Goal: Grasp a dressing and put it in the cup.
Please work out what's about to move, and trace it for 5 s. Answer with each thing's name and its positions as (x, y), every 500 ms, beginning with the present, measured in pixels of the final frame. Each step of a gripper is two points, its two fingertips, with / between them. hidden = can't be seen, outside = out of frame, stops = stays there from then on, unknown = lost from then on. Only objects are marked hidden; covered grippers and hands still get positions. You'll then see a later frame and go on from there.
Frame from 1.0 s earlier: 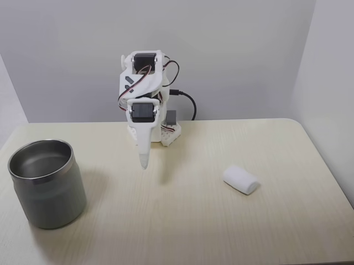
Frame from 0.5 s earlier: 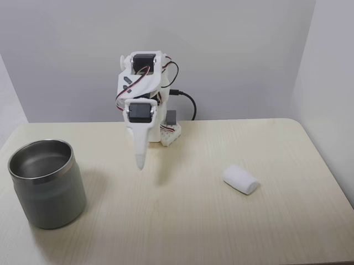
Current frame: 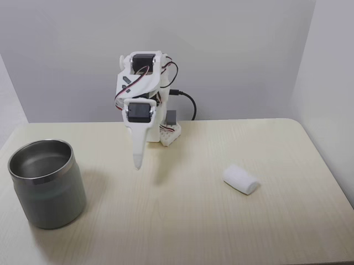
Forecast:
white rolled gauze dressing: (241, 179) (241, 179) (241, 179) (241, 179) (240, 180) (238, 181) (235, 182) (241, 135) (184, 127) (111, 131) (39, 135)
white robot gripper: (138, 166)/(138, 169) (139, 136)/(141, 138) (161, 115)/(183, 114) (198, 136)/(237, 127) (224, 168)/(261, 158) (225, 176)/(253, 168) (225, 184)/(245, 178) (233, 142)/(250, 138) (180, 134)/(189, 132) (111, 138)/(110, 138) (43, 142)/(31, 145)

